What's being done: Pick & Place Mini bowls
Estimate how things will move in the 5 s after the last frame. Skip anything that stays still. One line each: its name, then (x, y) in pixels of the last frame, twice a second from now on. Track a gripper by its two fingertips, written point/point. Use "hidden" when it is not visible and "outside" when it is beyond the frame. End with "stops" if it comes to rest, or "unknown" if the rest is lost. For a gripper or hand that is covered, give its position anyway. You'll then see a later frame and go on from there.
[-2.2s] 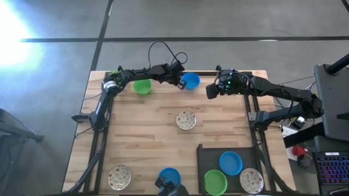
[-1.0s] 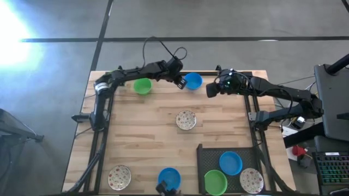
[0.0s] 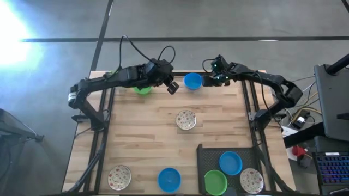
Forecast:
robot's right gripper: (205, 85)/(208, 85) (202, 84)/(204, 83) (202, 93)/(202, 91) (199, 93)/(198, 90) (197, 89)/(197, 87) (196, 88)/(196, 86) (198, 88)/(198, 86) (198, 87)/(198, 85) (198, 87)/(197, 85) (196, 89)/(195, 88) (194, 87)/(194, 87)

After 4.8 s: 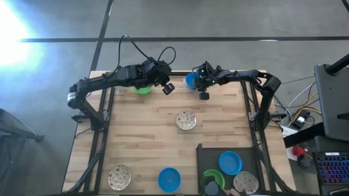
blue mini bowl: (194, 81) (195, 77) (197, 73) (209, 93) (222, 112) (231, 131) (229, 149) (227, 157) (227, 158) stops
white floral bowl: (246, 183) (249, 176) stops
robot's left gripper: (167, 72)/(169, 75) (165, 69)/(167, 72) (165, 69)/(167, 72) (165, 69)/(167, 72) (169, 77)/(171, 81) (174, 93)/(176, 96) (177, 96)/(178, 100) stops
robot's right gripper: (194, 89)/(194, 87) (195, 85)/(195, 85) (196, 82)/(196, 82) (206, 85)/(206, 85) (222, 112)/(222, 112) (235, 143)/(235, 143) (229, 162)/(229, 162) (227, 169)/(227, 169) (228, 169)/(228, 169) (228, 172)/(227, 168) (229, 174)/(229, 168)

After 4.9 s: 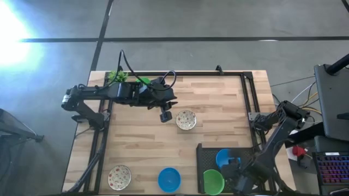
white floral bowl: (186, 120) (186, 120) (186, 120) (186, 120) (186, 120) (186, 120) (186, 120) (186, 120) (186, 120) (188, 120) (195, 119)
robot's left gripper: (176, 98)/(177, 102) (176, 98)/(177, 102) (176, 98)/(176, 102) (175, 98)/(176, 102) (175, 98)/(176, 102) (176, 99)/(177, 103) (174, 109)/(175, 112) (168, 112)/(170, 114) (170, 116)/(172, 117) (176, 119)/(178, 121) (184, 119)/(186, 122)
robot's right gripper: (228, 175)/(227, 169) (229, 170)/(229, 170) (228, 169)/(228, 169) (228, 167)/(228, 167) (229, 166)/(229, 166) (226, 163)/(226, 163) (222, 147)/(222, 147) (222, 140)/(222, 140) stops

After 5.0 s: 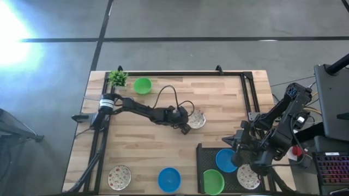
white floral bowl: (195, 119) (200, 118) (200, 118) (200, 118) (200, 118) (200, 118) (200, 119) (200, 119) (200, 120) (204, 121) (216, 122)
robot's left gripper: (184, 119)/(186, 122) (188, 119)/(189, 121) (184, 112)/(185, 115) (183, 110)/(185, 113) (182, 112)/(184, 115) stops
robot's right gripper: (222, 139)/(222, 139) (222, 138)/(222, 138) (216, 127)/(217, 126) (211, 116)/(216, 113) (207, 115)/(213, 112) (207, 113)/(212, 111) (205, 117)/(210, 114) (203, 119)/(207, 117) (204, 118)/(204, 118) (206, 116)/(206, 116) (219, 115)/(219, 115)

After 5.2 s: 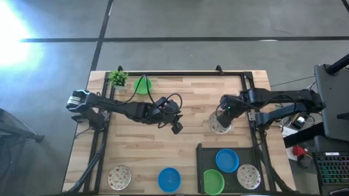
white floral bowl: (220, 122) (232, 142) (243, 161) (250, 173) (252, 175) (251, 176) stops
robot's right gripper: (224, 117)/(224, 117) (231, 137)/(231, 136) (245, 153)/(245, 152) (247, 162)/(247, 161) (249, 166)/(249, 166) (247, 168)/(247, 167) (247, 169)/(246, 169) (248, 169)/(247, 167) (248, 170)/(247, 166) (248, 173)/(247, 167) (250, 170)/(249, 164)

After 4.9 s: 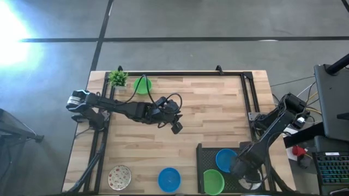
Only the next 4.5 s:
robot's left gripper: (180, 112)/(182, 115) (180, 112)/(182, 115) (179, 112)/(181, 115) (168, 107)/(169, 109) (155, 94)/(157, 96) (147, 85)/(149, 87) (148, 84)/(150, 85) (150, 87)/(152, 88) (151, 89)/(151, 89) (156, 86)/(156, 86)
robot's right gripper: (250, 170)/(249, 164) (251, 171)/(251, 165) (246, 167)/(246, 165) (238, 158)/(238, 158) (230, 143)/(230, 142) (227, 131)/(227, 131) stops

